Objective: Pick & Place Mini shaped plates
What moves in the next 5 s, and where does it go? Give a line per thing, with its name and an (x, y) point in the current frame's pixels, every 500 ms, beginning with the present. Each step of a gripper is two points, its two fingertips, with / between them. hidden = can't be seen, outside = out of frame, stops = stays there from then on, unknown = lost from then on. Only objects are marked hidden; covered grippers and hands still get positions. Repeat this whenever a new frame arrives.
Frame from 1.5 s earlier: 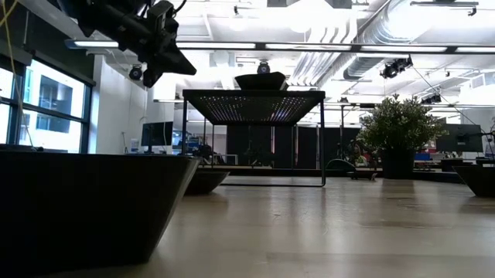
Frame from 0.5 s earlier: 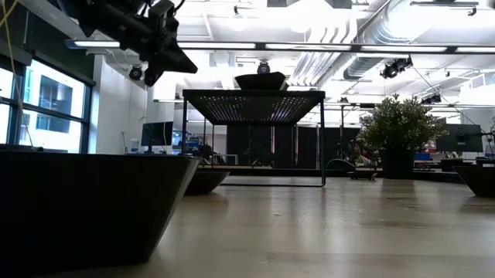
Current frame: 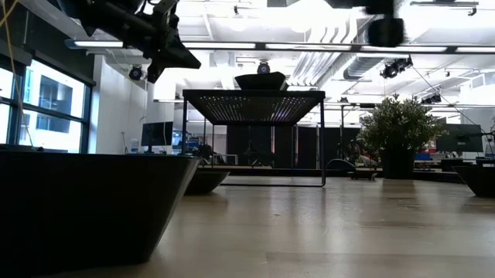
robot's left gripper: (200, 66)/(200, 66) (199, 70)/(199, 69) (198, 71)/(198, 71) (198, 72)/(198, 72) (192, 75)/(192, 75) (156, 114)/(156, 114) (135, 146)/(139, 146) (132, 161)/(136, 162) (128, 166)/(129, 166) (146, 131)/(146, 131) (195, 71)/(195, 71)
robot's right gripper: (345, 5)/(345, 6) (273, 62)/(273, 62) (267, 92)/(267, 93) (266, 93)/(268, 95) (263, 78)/(266, 82) (284, 39)/(284, 40) (284, 32)/(285, 32) stops

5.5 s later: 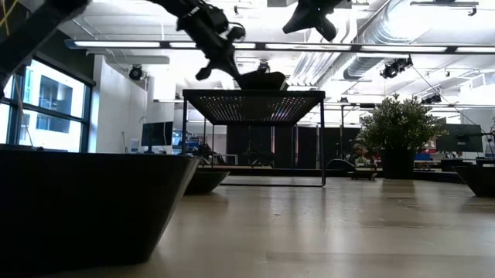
robot's left gripper: (239, 78)/(239, 78) (243, 99)/(243, 99) (242, 103)/(243, 103) (239, 103)/(243, 100) (241, 69)/(241, 68) (247, 50)/(247, 50) (238, 55)/(238, 55) (221, 49)/(221, 49) (193, 58)/(193, 58) (188, 65)/(188, 65) (188, 67)/(188, 67)
robot's right gripper: (284, 31)/(284, 31) (283, 30)/(283, 30) (281, 28)/(282, 28) (281, 28)/(282, 28) (284, 26)/(284, 26) (313, 28)/(313, 28) (335, 27)/(335, 27) (360, 37)/(360, 37) (409, 30)/(409, 31) outside outside

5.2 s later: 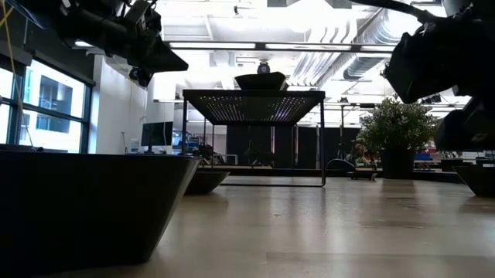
mini black plate: hidden hidden (402, 63) (282, 32) hidden hidden hidden hidden hidden hidden hidden
robot's left gripper: (188, 67)/(188, 67) (188, 67)/(188, 67) (188, 67)/(188, 67) (188, 68)/(188, 68) (188, 70)/(188, 70) (188, 71)/(188, 71) (188, 72)/(188, 72) (188, 71)/(188, 71) (185, 78)/(185, 78) stops
robot's right gripper: outside outside (408, 41)/(408, 41) (295, 35)/(295, 35) (282, 84)/(283, 84) (279, 100)/(279, 101) (272, 89)/(276, 94) (281, 46)/(282, 47) (332, 28)/(332, 28) (448, 86)/(449, 91) outside

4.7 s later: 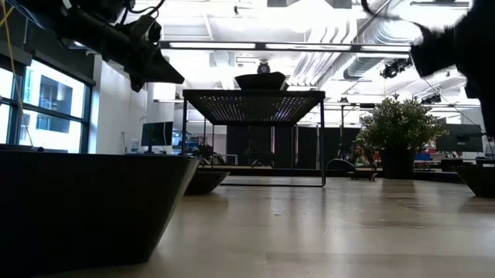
black square bowl: (489, 181) (486, 176) (451, 149) (365, 87) (279, 25) (261, 53) (267, 59) (264, 78) stops
robot's left gripper: (184, 80)/(184, 80) (184, 80)/(184, 80) (184, 80)/(184, 80) (184, 80)/(184, 80) (184, 80)/(184, 80) (184, 80)/(184, 80) (184, 80)/(184, 80) (184, 80)/(184, 80) (180, 87)/(180, 87) (162, 102)/(162, 102) (103, 134)/(104, 132)
robot's right gripper: (493, 131)/(493, 137) outside outside (395, 12)/(395, 13) (283, 14)/(284, 14) (266, 48)/(266, 48) (270, 53)/(270, 53) (267, 53)/(267, 54) (256, 31)/(256, 32) (258, 7)/(259, 7) (294, 11)/(294, 11)

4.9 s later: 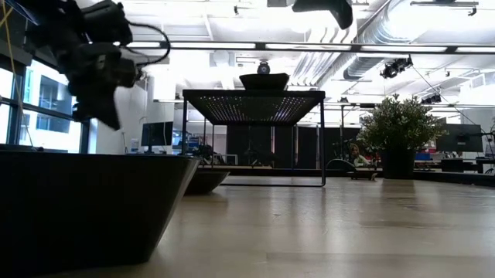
robot's left gripper: (119, 128)/(119, 128) (67, 147)/(70, 143) (40, 178)/(43, 175) (70, 148)/(70, 148) (129, 59)/(129, 59) (200, 47)/(200, 47) (230, 82)/(230, 82) (242, 92)/(242, 92) (242, 97)/(243, 95) (240, 94)/(242, 90) (227, 76)/(227, 75)
robot's right gripper: (292, 9)/(292, 9) (295, 12)/(295, 13) (295, 12)/(295, 12) (295, 12)/(295, 12) (296, 13)/(296, 13) (298, 16)/(298, 16) (298, 16)/(298, 16) (298, 16)/(298, 16) (298, 16)/(298, 16) (299, 15)/(299, 15) (317, 1)/(317, 1)

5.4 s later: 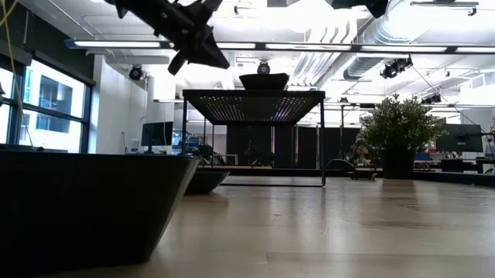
robot's left gripper: (228, 67)/(228, 67) (224, 57)/(224, 56) (199, 49)/(199, 49) (137, 61)/(137, 61) (107, 94)/(107, 94) (97, 128)/(102, 119) (131, 142)/(132, 141) (165, 140)/(171, 136) (144, 171)/(160, 162) (151, 178)/(166, 169) (170, 173)/(170, 173)
robot's right gripper: (332, 6)/(332, 7) (332, 16)/(332, 16) (351, 4)/(351, 4) (355, 4)/(355, 4) (354, 7)/(354, 7) stops

